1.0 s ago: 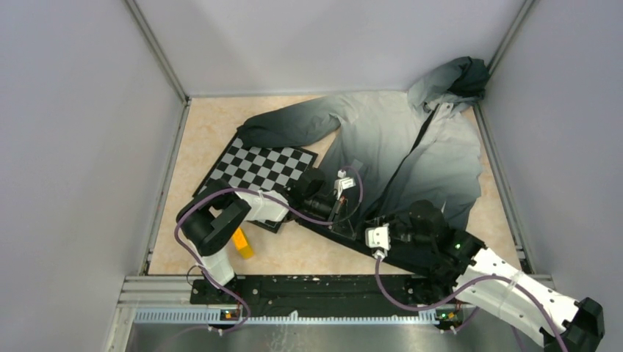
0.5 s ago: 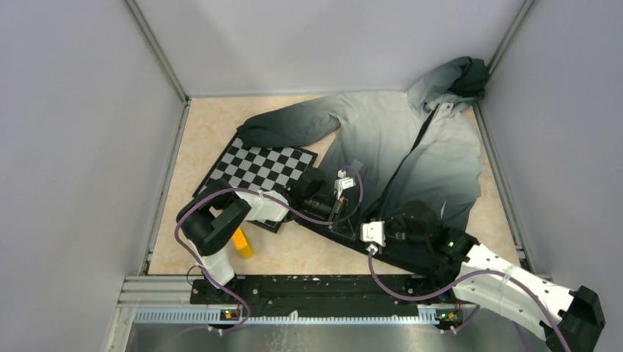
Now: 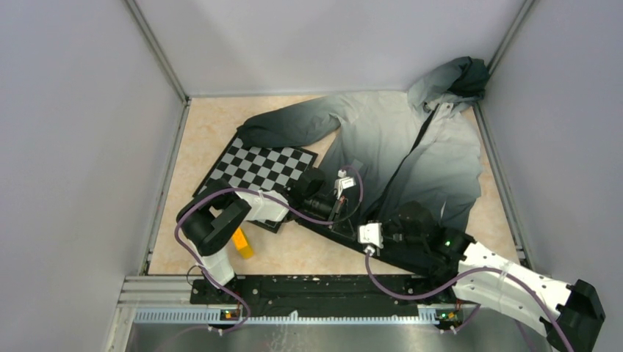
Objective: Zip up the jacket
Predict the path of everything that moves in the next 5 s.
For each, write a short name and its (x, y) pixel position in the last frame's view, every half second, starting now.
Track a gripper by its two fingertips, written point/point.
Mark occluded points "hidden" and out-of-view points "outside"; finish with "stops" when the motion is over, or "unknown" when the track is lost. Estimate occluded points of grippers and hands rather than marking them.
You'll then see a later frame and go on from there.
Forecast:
left gripper: (354, 231)/(350, 236) (354, 231)/(350, 236) (354, 231)/(350, 236) (354, 231)/(350, 236) (354, 231)/(350, 236) (353, 229)/(349, 234) (351, 226)/(347, 231) (351, 225)/(347, 230) (349, 216)/(346, 224) (350, 218)/(347, 225) (351, 223)/(347, 229)

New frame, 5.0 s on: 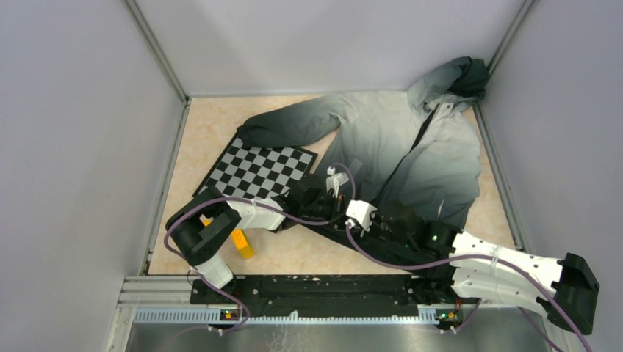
grey gradient hooded jacket: (397, 165) (396, 166) (396, 166) (395, 167) (393, 167) (391, 170) (389, 172) (389, 170) (389, 172) stops
left gripper: (351, 224)/(348, 229) (353, 227)/(350, 232) (354, 229)/(351, 232) (352, 229)/(349, 233) (349, 232)/(346, 236) (344, 236)/(342, 240) (341, 241)/(339, 245) (344, 237)/(341, 240) (345, 237)/(339, 243) (347, 238)/(338, 247) (340, 199)/(323, 213)
right gripper: (352, 225)/(350, 229) (365, 208)/(363, 212) (376, 189)/(374, 192) (378, 179)/(375, 181) (373, 182)/(369, 183) (393, 165)/(389, 167) (412, 133)/(408, 135) (416, 119)/(413, 121) (389, 134)/(400, 132) (360, 150)/(387, 145) (418, 154)/(417, 123)

